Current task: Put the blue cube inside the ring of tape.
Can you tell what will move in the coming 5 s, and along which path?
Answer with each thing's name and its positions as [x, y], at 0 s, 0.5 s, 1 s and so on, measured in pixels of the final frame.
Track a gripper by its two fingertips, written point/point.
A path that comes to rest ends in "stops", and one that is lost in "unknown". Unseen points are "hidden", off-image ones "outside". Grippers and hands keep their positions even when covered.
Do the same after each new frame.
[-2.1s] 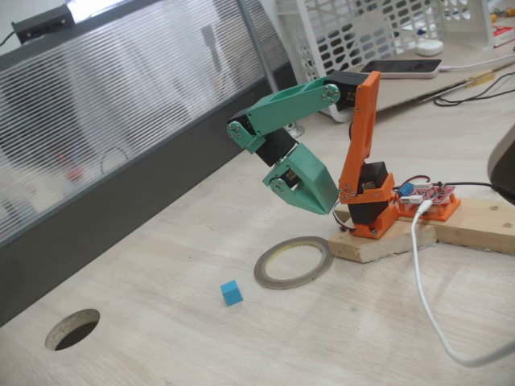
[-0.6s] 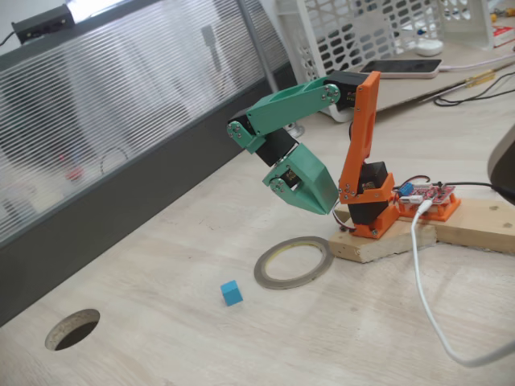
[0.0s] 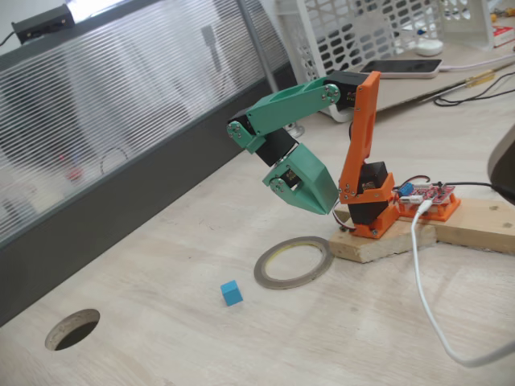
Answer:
green robot gripper: [327, 214]/[330, 212] [281, 195]/[284, 195] [278, 193]/[281, 192] [260, 222]/[263, 221] [248, 247]/[251, 247] [239, 272]/[243, 271] [237, 275]/[241, 273] [229, 277]/[241, 273] [222, 280]/[241, 273] [216, 282]/[241, 273] [216, 282]/[241, 273]

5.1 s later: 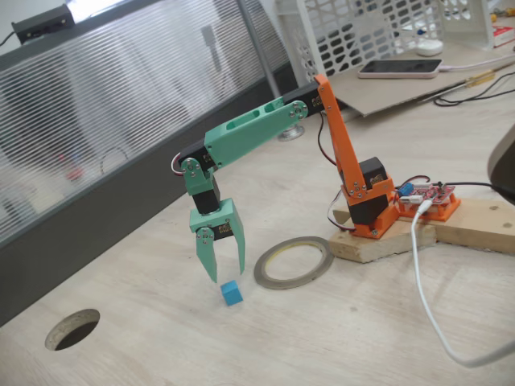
green robot gripper: [216, 282]/[241, 273] [218, 286]/[244, 276] [222, 292]/[248, 281] [222, 292]/[248, 281] [223, 293]/[248, 282] [223, 295]/[249, 284] [215, 296]/[249, 285] [201, 297]/[249, 285] [201, 297]/[249, 285] [209, 296]/[248, 285] [222, 296]/[247, 286]

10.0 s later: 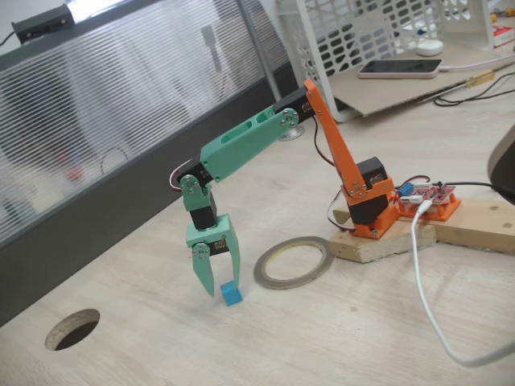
green robot gripper: [213, 297]/[237, 288] [214, 297]/[238, 287] [215, 297]/[238, 286] [215, 298]/[237, 287] [214, 298]/[237, 287] [211, 299]/[234, 289] [203, 300]/[225, 291] [205, 300]/[227, 290] [208, 300]/[239, 285] [202, 302]/[251, 281] [197, 295]/[248, 275]

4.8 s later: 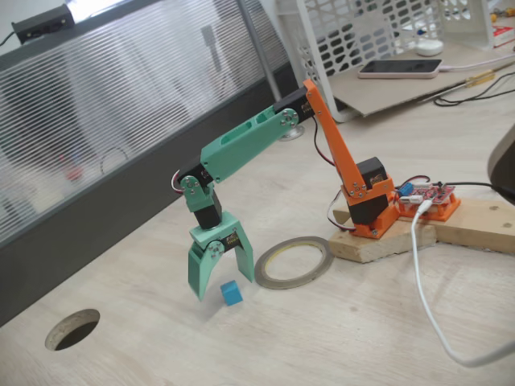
blue cube: [232, 293] [232, 293] [232, 293] [229, 294] [229, 294] [229, 294] [230, 293] [233, 293] [241, 287] [241, 287] [230, 267]
green robot gripper: [200, 302]/[251, 281] [193, 286]/[244, 265] [208, 304]/[257, 277] [188, 309]/[239, 286] [187, 308]/[237, 286] [197, 309]/[243, 290] [220, 308]/[248, 291] [228, 306]/[248, 291] [238, 300]/[253, 288] [239, 300]/[253, 288] [226, 279]/[242, 269]

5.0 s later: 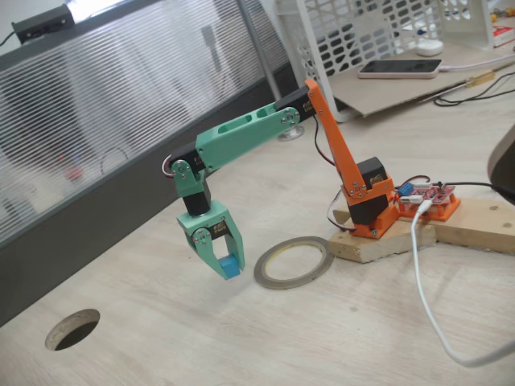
blue cube: [230, 267] [226, 251] [222, 235] [245, 234] [278, 236] [293, 240] [295, 239] [295, 239] [295, 239] [292, 245] [287, 252]
green robot gripper: [226, 279]/[242, 269] [220, 262]/[237, 255] [214, 244]/[232, 240] [234, 244]/[253, 241] [268, 247]/[287, 242] [282, 251]/[302, 245] [286, 249]/[304, 243] [286, 249]/[304, 243] [286, 249]/[304, 243] [278, 249]/[302, 243] [269, 250]/[299, 244]

